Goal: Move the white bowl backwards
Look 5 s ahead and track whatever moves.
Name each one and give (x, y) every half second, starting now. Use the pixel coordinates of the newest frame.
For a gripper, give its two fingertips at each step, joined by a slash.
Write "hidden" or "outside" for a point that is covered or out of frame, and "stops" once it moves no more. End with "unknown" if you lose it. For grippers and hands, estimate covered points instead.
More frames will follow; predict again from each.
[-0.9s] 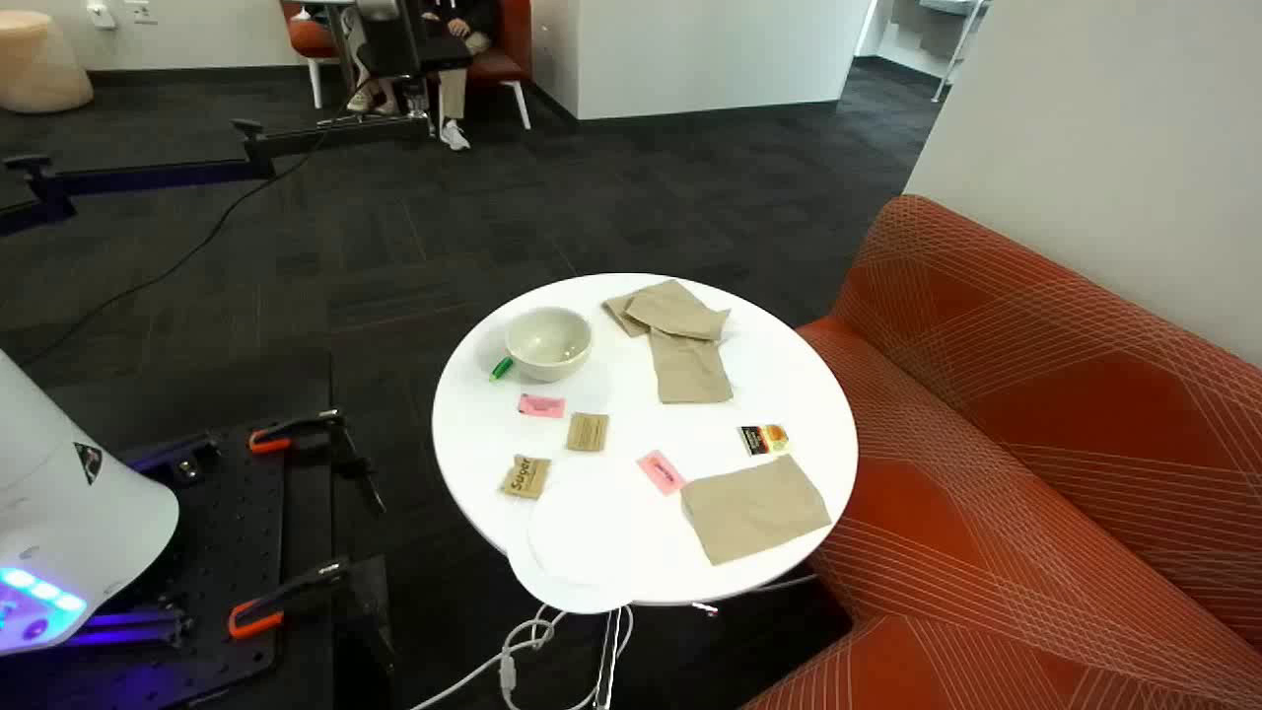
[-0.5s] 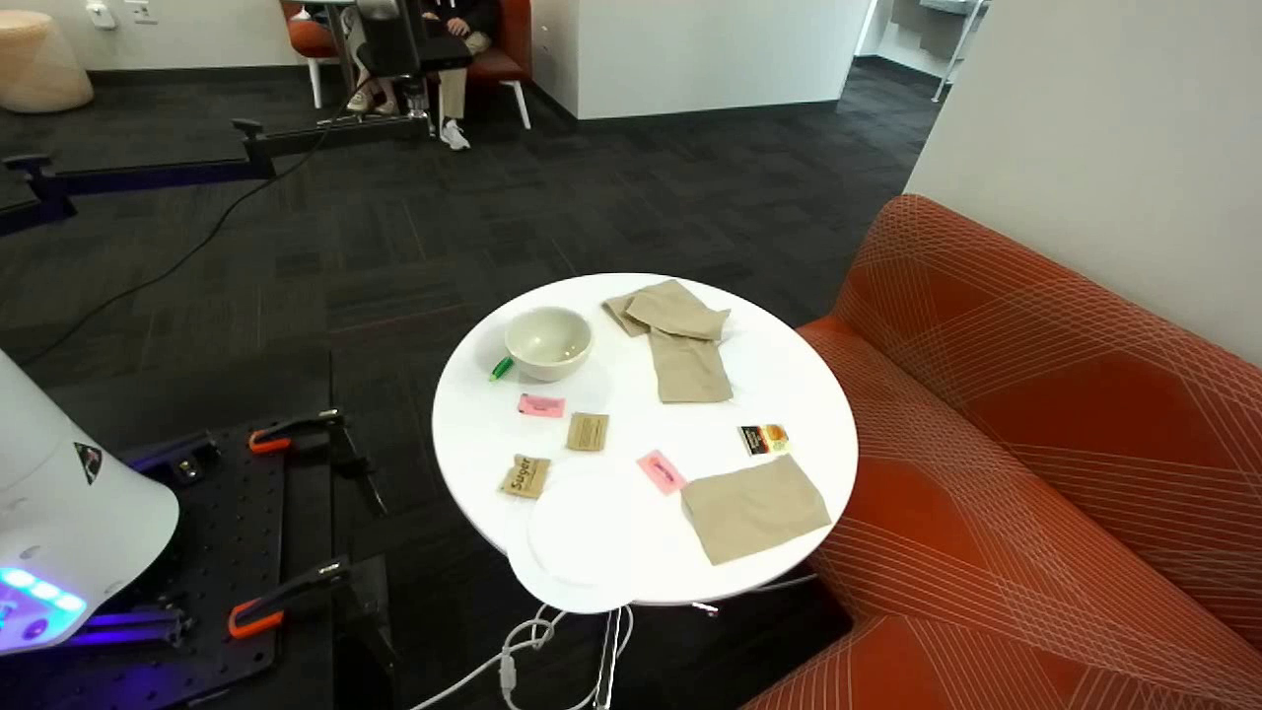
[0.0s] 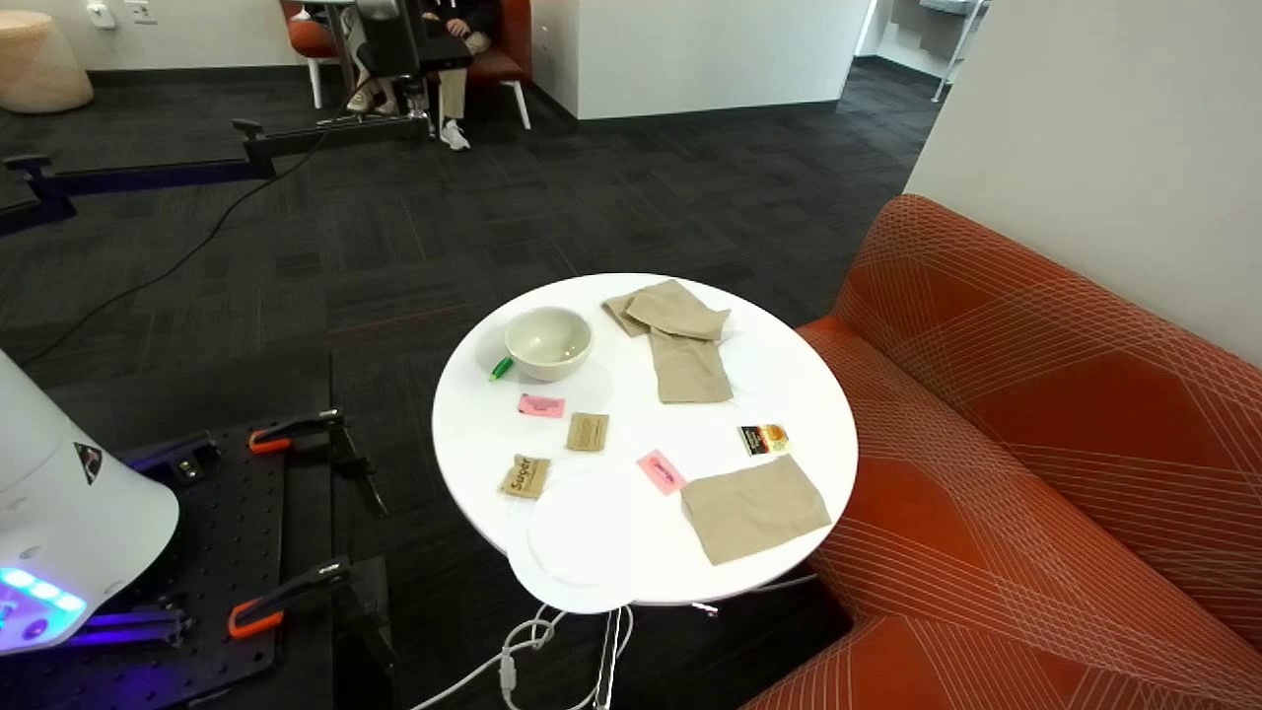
white bowl: (548, 343) (548, 343) (548, 343) (548, 343) (548, 343) (548, 343) (548, 343) (548, 343) (548, 343) (550, 343) (572, 336)
gripper: (407, 69)/(415, 44) (452, 120)/(444, 89) (514, 229)/(489, 187) (532, 281)/(502, 237) (542, 319)/(513, 277) (541, 360)/(512, 317) (548, 356)/(519, 313) (577, 357)/(549, 315) (594, 376)/(568, 333) (591, 378)/(577, 355) (596, 364)/(593, 359)

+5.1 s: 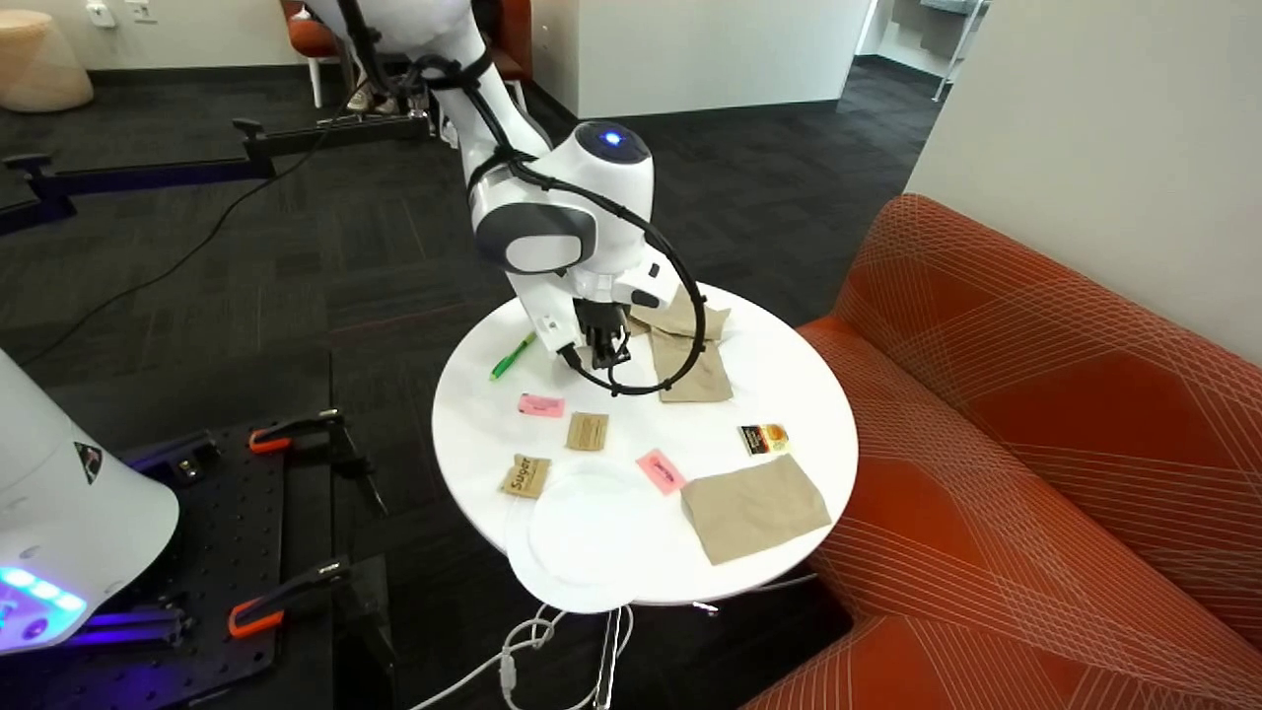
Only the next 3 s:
white bowl: (580, 333) (631, 350) (668, 367) (703, 385) (734, 400) stops
gripper: (601, 366)/(599, 361) (652, 393)/(649, 387) (703, 439)/(701, 433) (740, 446)/(739, 439) (747, 467)/(740, 434) (765, 452)/(750, 396) (742, 406)/(724, 351)

